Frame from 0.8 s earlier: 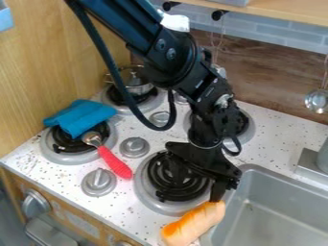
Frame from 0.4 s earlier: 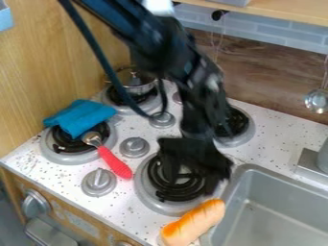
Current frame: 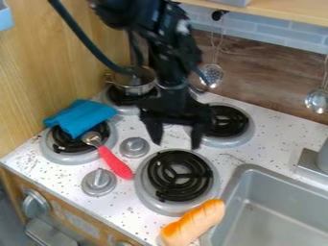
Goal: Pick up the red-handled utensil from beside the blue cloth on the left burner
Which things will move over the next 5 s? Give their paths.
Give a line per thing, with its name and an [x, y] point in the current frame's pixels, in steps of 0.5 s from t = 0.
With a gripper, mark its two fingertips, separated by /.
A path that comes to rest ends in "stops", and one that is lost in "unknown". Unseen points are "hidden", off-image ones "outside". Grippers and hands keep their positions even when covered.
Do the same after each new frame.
red-handled spoon: [107, 155] [107, 155] [107, 155] [107, 155] [107, 155] [107, 155] [107, 157] [108, 158] [113, 153] [136, 137] [159, 130]
black robot gripper: [157, 144]/[195, 149] [132, 131]/[167, 131] [111, 130]/[145, 124] [98, 143]/[131, 132] [82, 155]/[115, 140] [79, 159]/[107, 145] [88, 160]/[108, 148] [97, 161]/[109, 152] [104, 154]/[115, 147] [125, 136]/[137, 131] [149, 126]/[160, 123]

